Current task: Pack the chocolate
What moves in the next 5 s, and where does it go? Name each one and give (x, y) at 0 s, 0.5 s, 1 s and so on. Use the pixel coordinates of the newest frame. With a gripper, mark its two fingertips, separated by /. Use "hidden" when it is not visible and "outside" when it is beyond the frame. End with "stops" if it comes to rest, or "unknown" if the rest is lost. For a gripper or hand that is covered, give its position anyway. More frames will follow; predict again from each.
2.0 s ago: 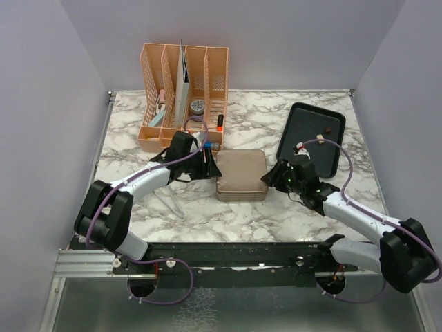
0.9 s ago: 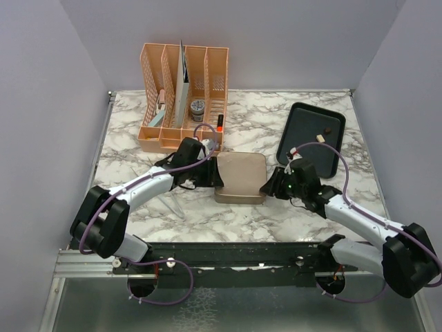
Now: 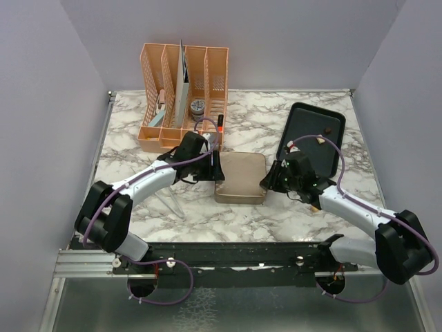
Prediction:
robot's left gripper: (213, 178)/(225, 178) (213, 179)/(224, 179) (213, 186)/(222, 186) (215, 190)/(224, 190) (215, 178)/(226, 179) (211, 188)/(221, 189) (211, 192)/(221, 193) (228, 146)/(237, 149) (240, 144)/(247, 147) (240, 148)/(247, 151) (238, 151)/(244, 154)
robot's right gripper: (261, 183)/(267, 184) (261, 181)/(266, 182) (261, 183)/(266, 183) (260, 183)/(266, 184) (260, 186)/(266, 186) (259, 189)/(266, 189) (260, 191)/(267, 192) (263, 193)/(270, 193) (250, 207)/(257, 205) (240, 204)/(245, 199) (235, 208)/(239, 204)

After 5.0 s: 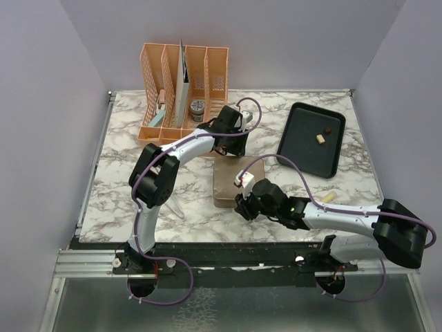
robot's left gripper: (238, 151)/(244, 154) (239, 155)/(245, 157) (238, 156)/(245, 159) (238, 157)/(245, 159) (240, 158)/(247, 160) (232, 142)/(242, 145) (203, 167)/(215, 168) (206, 176)/(220, 177) (210, 176)/(224, 178) (211, 174)/(225, 176) (214, 175)/(227, 176)
robot's right gripper: (235, 208)/(239, 204) (236, 206)/(241, 201) (236, 207)/(246, 193) (232, 204)/(234, 197) (230, 204)/(230, 203) (229, 209)/(232, 203) (229, 202)/(240, 189) (254, 182)/(269, 182) (257, 174)/(271, 179) (250, 172)/(260, 172) (253, 174)/(264, 175)

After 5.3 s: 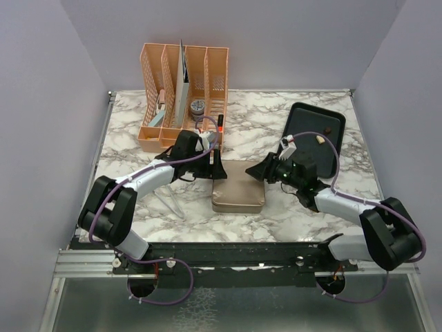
rose-gold tin lid: (238, 183) (238, 183) (238, 183) (237, 183) (237, 182) (237, 182) (235, 181) (224, 179) stops
robot's left gripper: (214, 175)/(227, 176) (215, 165)/(227, 167) (211, 172)/(224, 173) (214, 175)/(224, 174) (221, 169)/(231, 169) (213, 174)/(225, 174) (219, 165)/(228, 165) (222, 168)/(233, 168) (198, 168)/(212, 169) (194, 173)/(206, 172) (198, 176)/(206, 175)
robot's right gripper: (247, 170)/(254, 170) (255, 167)/(267, 169) (257, 178)/(264, 179) (257, 178)/(263, 178) (255, 176)/(261, 176) (253, 177)/(263, 178) (255, 172)/(263, 174) (251, 173)/(258, 174) (250, 176)/(257, 177) (243, 178)/(248, 180) (243, 178)/(246, 179)

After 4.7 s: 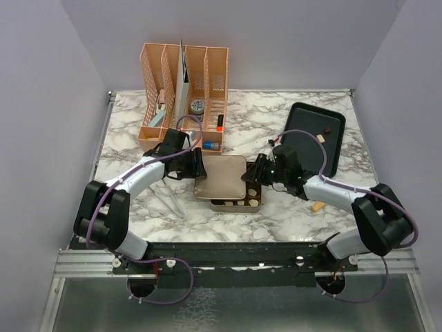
rose-gold tin lid: (220, 177) (223, 176) (234, 179) (237, 181) (237, 179) (237, 177) stops
robot's left gripper: (196, 176)/(207, 175) (199, 175)/(206, 174) (209, 179)/(216, 179) (212, 180)/(220, 179) (213, 177)/(220, 177) (212, 175)/(219, 175) (213, 175)/(220, 175) (213, 173)/(223, 174) (214, 169)/(223, 170) (214, 167)/(223, 167) (214, 165)/(222, 166)
robot's right gripper: (242, 177)/(247, 179) (245, 177)/(248, 177) (255, 179)/(258, 180) (258, 183)/(262, 184) (258, 180)/(262, 181) (257, 178)/(262, 179) (256, 179)/(262, 180) (254, 174)/(264, 176) (256, 171)/(265, 173) (258, 171)/(266, 172) (257, 165)/(265, 165)

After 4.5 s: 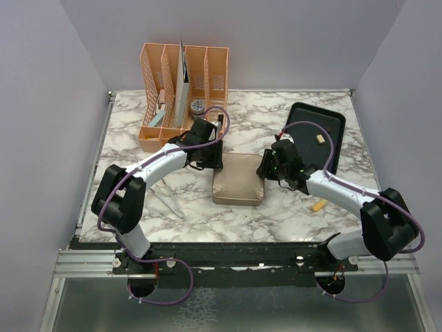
robot's left gripper: (214, 166)/(223, 167) (214, 165)/(222, 166) (213, 165)/(221, 165) (211, 164)/(219, 165) (217, 150)/(219, 150) (214, 156)/(215, 156) (214, 156)/(216, 156) (215, 156)/(217, 156) (211, 141)/(221, 142) (192, 139)/(215, 143) (190, 155)/(211, 160)
robot's right gripper: (258, 171)/(266, 172) (257, 165)/(265, 165) (255, 160)/(261, 161) (254, 158)/(259, 159) (253, 158)/(258, 159) (253, 161)/(260, 161) (254, 151)/(254, 151) (250, 153)/(250, 153) (254, 151)/(266, 150) (265, 158)/(287, 156) (281, 162)/(302, 163)

